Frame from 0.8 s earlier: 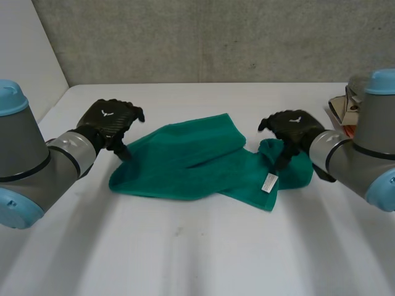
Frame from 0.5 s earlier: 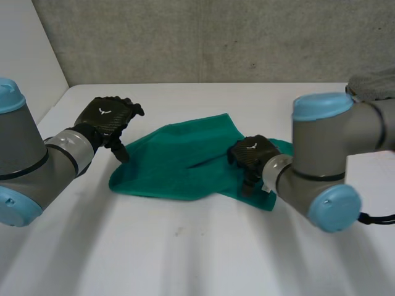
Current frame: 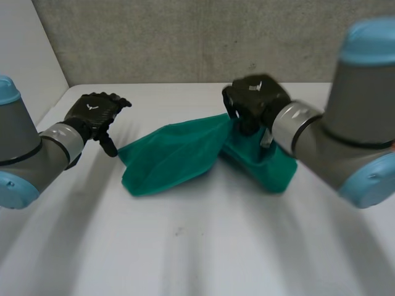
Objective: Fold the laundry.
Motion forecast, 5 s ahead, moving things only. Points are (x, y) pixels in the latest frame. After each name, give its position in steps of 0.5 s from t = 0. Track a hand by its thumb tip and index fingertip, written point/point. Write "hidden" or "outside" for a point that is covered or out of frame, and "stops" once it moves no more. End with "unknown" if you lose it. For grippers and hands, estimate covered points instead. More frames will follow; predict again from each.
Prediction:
green towel: (207, 154) (216, 125) (194, 139) (191, 71) (197, 111) (202, 142) (206, 146) (209, 146) (210, 146) (197, 109) (182, 64)
left black-gloved robot hand: (114, 154)/(130, 105) (144, 195)/(158, 149) (106, 97)/(115, 77) (106, 26)/(111, 12) (112, 108)/(117, 87) (114, 172)/(120, 145) (109, 164)/(121, 140) (112, 146)/(122, 129) (112, 139)/(120, 123) outside outside
right black-gloved robot hand: (246, 131)/(233, 117) (231, 57)/(223, 42) (301, 97)/(288, 88) (300, 29)/(290, 17) (291, 103)/(282, 92) (289, 160)/(281, 149) (299, 164)/(285, 131) (302, 195)/(300, 155) (290, 197)/(296, 158) outside outside

